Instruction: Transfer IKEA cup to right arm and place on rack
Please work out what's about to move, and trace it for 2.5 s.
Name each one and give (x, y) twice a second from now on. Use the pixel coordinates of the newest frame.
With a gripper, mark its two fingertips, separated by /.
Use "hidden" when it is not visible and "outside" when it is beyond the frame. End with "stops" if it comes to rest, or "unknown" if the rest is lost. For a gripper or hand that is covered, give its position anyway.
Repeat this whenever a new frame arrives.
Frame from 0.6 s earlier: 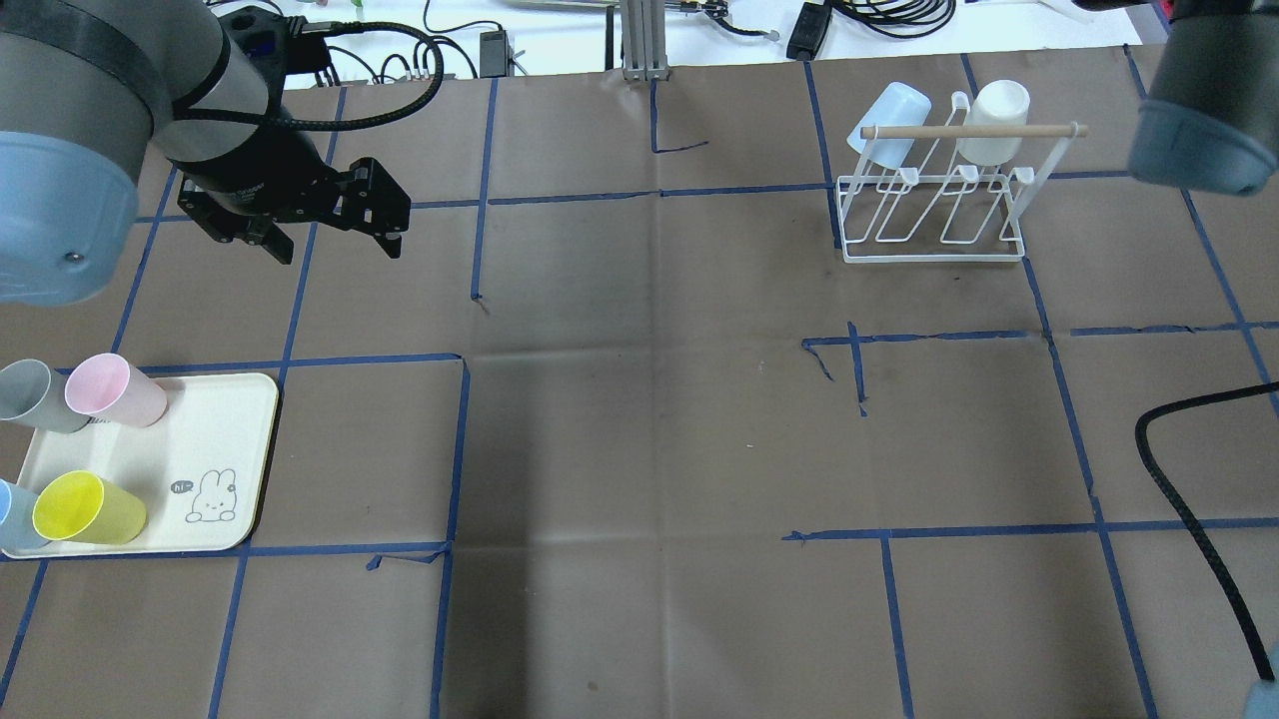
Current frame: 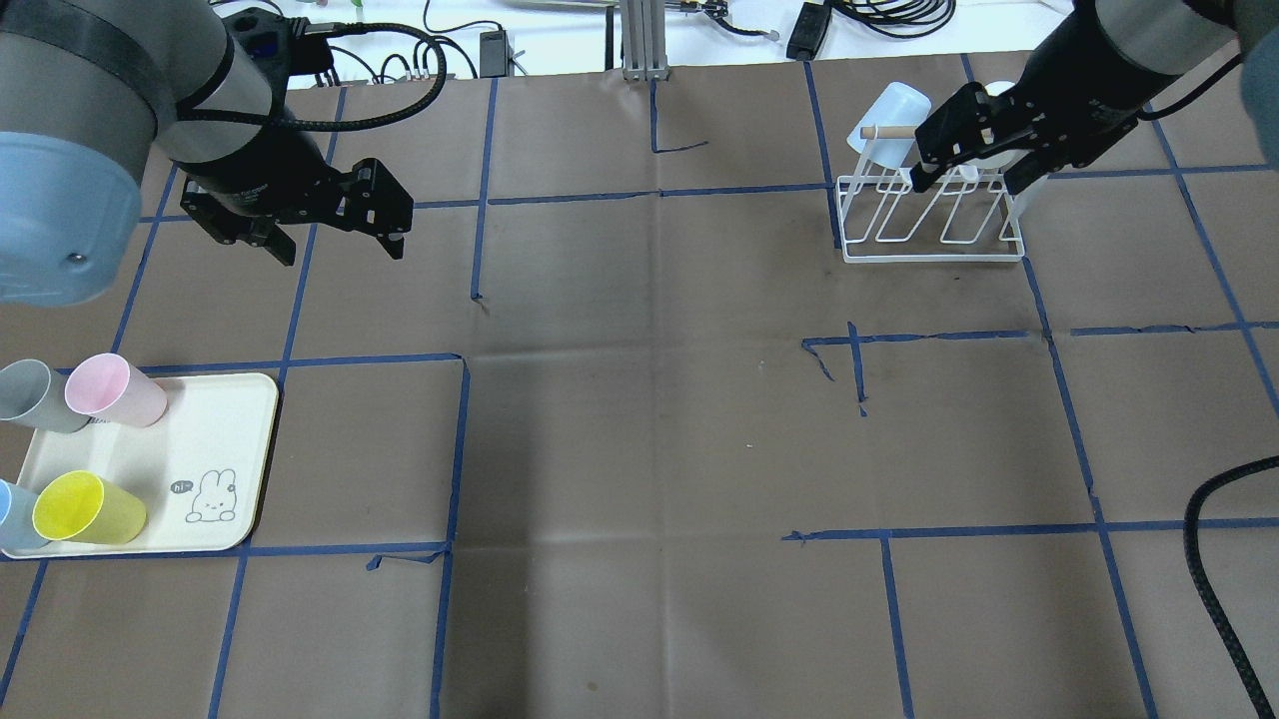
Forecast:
robot's right gripper: (918, 181)/(1004, 184) (959, 233)/(1058, 230) (889, 221)/(991, 212) (873, 220)/(978, 217) stops

